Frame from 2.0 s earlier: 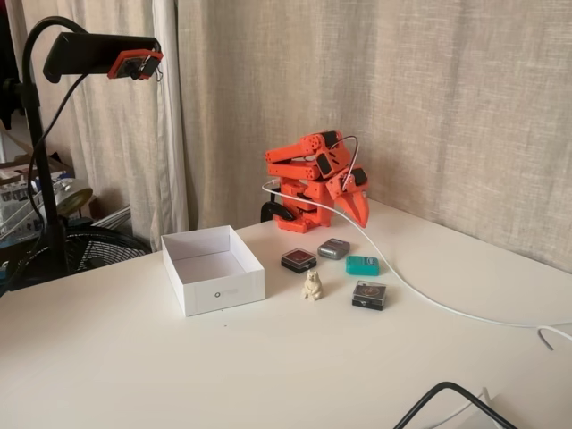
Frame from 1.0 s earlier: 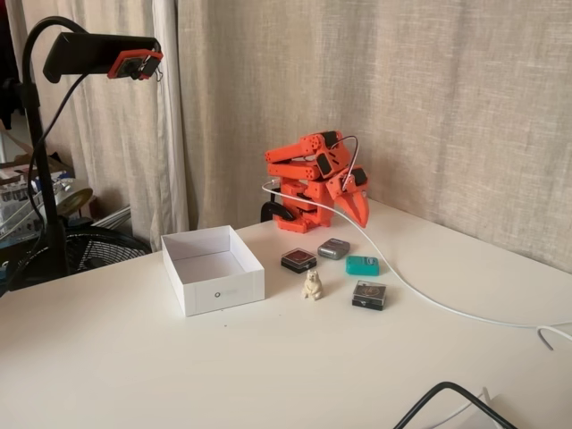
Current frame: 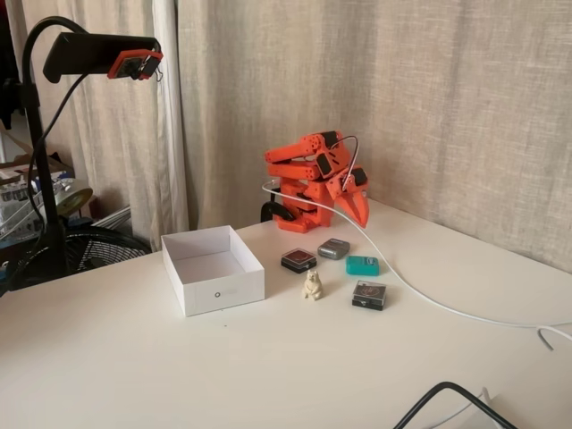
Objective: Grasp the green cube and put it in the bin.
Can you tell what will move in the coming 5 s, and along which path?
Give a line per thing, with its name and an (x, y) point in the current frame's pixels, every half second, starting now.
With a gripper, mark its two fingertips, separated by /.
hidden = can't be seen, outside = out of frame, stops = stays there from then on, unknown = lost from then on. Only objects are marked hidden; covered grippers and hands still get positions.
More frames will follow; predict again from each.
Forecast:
gripper: (364, 227)/(364, 227) (364, 227)/(364, 227) (389, 208)/(389, 208) (463, 88)/(463, 88) (453, 156)/(455, 144) (377, 187)/(394, 190) (341, 219)/(338, 240) (356, 227)/(370, 247) (363, 225)/(388, 249) (352, 244)/(366, 270) (353, 250)/(370, 281)

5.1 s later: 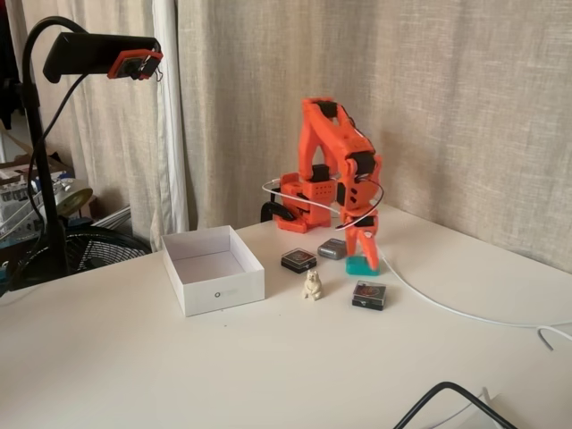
teal green box: (362, 265) (362, 265) (363, 266) (364, 267) (366, 268) (365, 266) (371, 269) (374, 269) (373, 238) (288, 217) (217, 230)
gripper: (353, 252)/(370, 284) (355, 261)/(368, 289) (354, 268)/(361, 280) (357, 271)/(363, 282) (357, 268)/(364, 280) (359, 266)/(366, 278) (366, 271)/(372, 281) (367, 271)/(374, 281) (383, 253)/(391, 256) (270, 214)/(258, 210) (220, 224)/(202, 221)

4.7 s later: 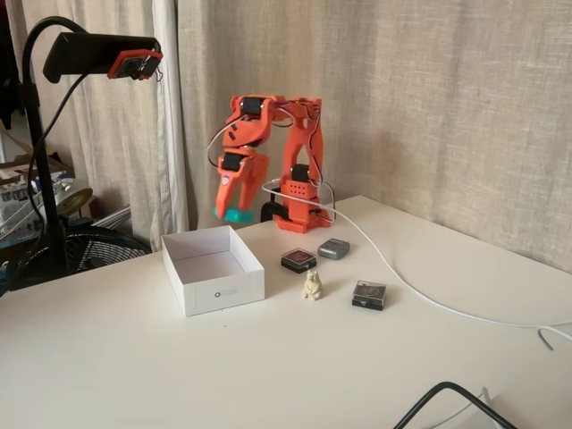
teal green box: (233, 215) (206, 240) (204, 267) (223, 275) stops
gripper: (240, 222)/(223, 221) (212, 224)/(193, 220) (208, 218)/(159, 200) (312, 190)/(301, 160) (394, 167)/(421, 127) (366, 206)/(395, 181) (365, 227)/(366, 226) stops

